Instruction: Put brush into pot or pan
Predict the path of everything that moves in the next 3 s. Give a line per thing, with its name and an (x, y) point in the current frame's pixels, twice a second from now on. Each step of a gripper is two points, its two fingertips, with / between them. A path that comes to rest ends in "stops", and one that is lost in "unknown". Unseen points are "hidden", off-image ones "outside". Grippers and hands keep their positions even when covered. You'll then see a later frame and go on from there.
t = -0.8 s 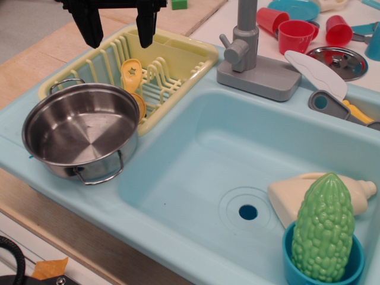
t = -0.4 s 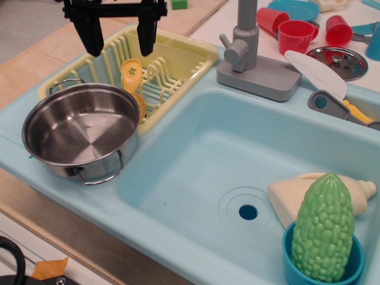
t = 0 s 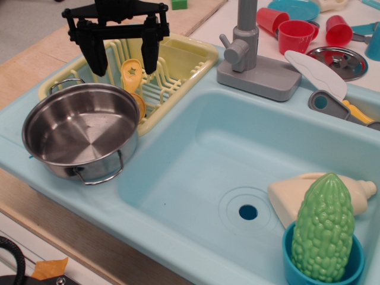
yellow dish brush: (131, 93) (131, 93) (131, 93) (130, 92) (127, 78) (116, 52) (96, 39)
black robot gripper: (100, 75)/(150, 73) (104, 84)/(150, 84) (107, 95)/(150, 95) (118, 100)/(144, 100) (119, 85)/(139, 85) (106, 57)/(127, 56) (85, 42)/(108, 41)

